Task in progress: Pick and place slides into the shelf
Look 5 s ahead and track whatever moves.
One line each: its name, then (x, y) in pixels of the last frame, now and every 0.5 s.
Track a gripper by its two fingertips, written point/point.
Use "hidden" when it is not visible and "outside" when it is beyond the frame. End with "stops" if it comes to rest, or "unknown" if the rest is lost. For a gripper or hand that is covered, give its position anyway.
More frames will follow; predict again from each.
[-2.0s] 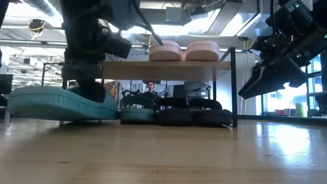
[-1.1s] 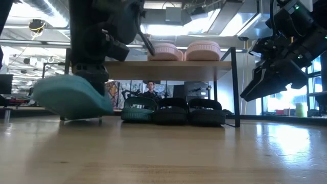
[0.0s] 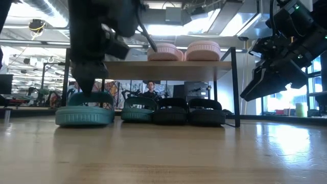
teal slide: (85, 110) (85, 110) (85, 110) (88, 110) (92, 110) (96, 110) (100, 109) stops
robot's left gripper: (87, 87)/(88, 94) (94, 69)/(91, 65) (70, 112)/(59, 107) (64, 135)/(55, 135) (76, 134)/(72, 136) (84, 132)/(81, 136) (87, 130)/(85, 134) (91, 128)/(90, 132) (86, 127)/(86, 132) (83, 126)/(83, 131) (77, 94)/(76, 97)

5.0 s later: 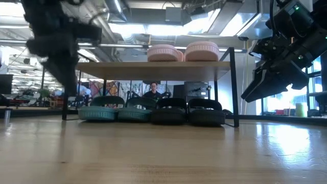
robot's left gripper: (77, 94)/(76, 97) (81, 95)/(79, 95) (95, 90)/(93, 93) (97, 103)/(94, 110) (100, 103)/(100, 109) (101, 100)/(102, 106) (101, 101)/(102, 107) (91, 107)/(92, 112) (97, 103)/(99, 108) (86, 111)/(86, 115) (70, 113)/(69, 116)
robot's right gripper: (246, 100)/(242, 98) (246, 100)/(242, 98) (246, 100)/(242, 98) (246, 100)/(242, 97) (246, 100)/(242, 98) (246, 100)/(242, 98) (246, 100)/(242, 98) (246, 100)/(242, 98) (246, 100)/(242, 98) (251, 95)/(243, 97) (255, 72)/(239, 83)

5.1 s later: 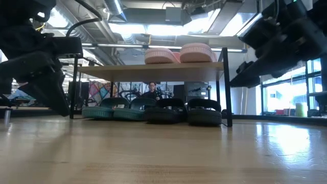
pink slide: (198, 54) (196, 55) (195, 58) stops
robot's left gripper: (70, 113)/(68, 116) (70, 113)/(68, 116) (76, 109)/(76, 111) (83, 106)/(85, 109) (83, 103)/(85, 105) (89, 44)/(92, 39) (85, 30)/(87, 25) (85, 29)/(84, 23) (84, 43)/(83, 38) (89, 48)/(87, 43) (89, 49)/(88, 45)
robot's right gripper: (245, 74)/(231, 83) (231, 97)/(224, 101) (224, 99)/(219, 101) (222, 99)/(218, 100) (232, 84)/(221, 91) (253, 40)/(237, 56) (270, 35)/(252, 47) (262, 36)/(248, 46) (260, 49)/(251, 57) (267, 44)/(256, 54) (258, 47)/(252, 55)

